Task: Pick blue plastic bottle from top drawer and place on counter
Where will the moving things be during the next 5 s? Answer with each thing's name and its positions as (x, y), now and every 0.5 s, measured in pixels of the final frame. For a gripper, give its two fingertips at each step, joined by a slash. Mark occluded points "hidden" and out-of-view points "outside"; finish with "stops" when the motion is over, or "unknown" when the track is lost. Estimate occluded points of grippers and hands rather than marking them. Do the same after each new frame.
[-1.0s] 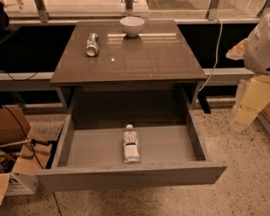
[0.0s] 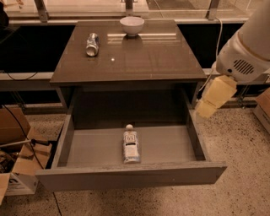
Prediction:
clear plastic bottle with blue label: (131, 145) (131, 145) (131, 145) (131, 145) (131, 145) (131, 145) (131, 145) (131, 145) (131, 145) (135, 145) (138, 144)
robot gripper with yellow fingers: (198, 119)/(213, 69) (178, 120)/(208, 82) (164, 122)/(195, 88) (149, 129)/(183, 102) (134, 137)/(171, 116) (123, 140)/(163, 126) (120, 138)/(161, 127) (117, 137)/(159, 131) (116, 140)/(157, 139) (124, 141)/(154, 139) (127, 140)/(148, 140)

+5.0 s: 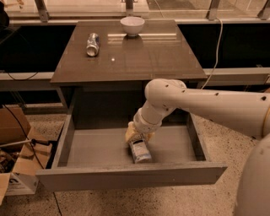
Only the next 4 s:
clear plastic bottle with blue label: (138, 144) (146, 136) (154, 129) (170, 105) (183, 74) (175, 59) (161, 51) (154, 52) (151, 54)
robot gripper with yellow fingers: (127, 140)/(148, 140) (135, 131)/(155, 132) (143, 121)/(162, 124) (160, 98)/(176, 102) (173, 67)/(187, 71) (164, 53)/(180, 56) (151, 44)/(168, 48) (142, 47)/(161, 49) (139, 49)/(158, 50)

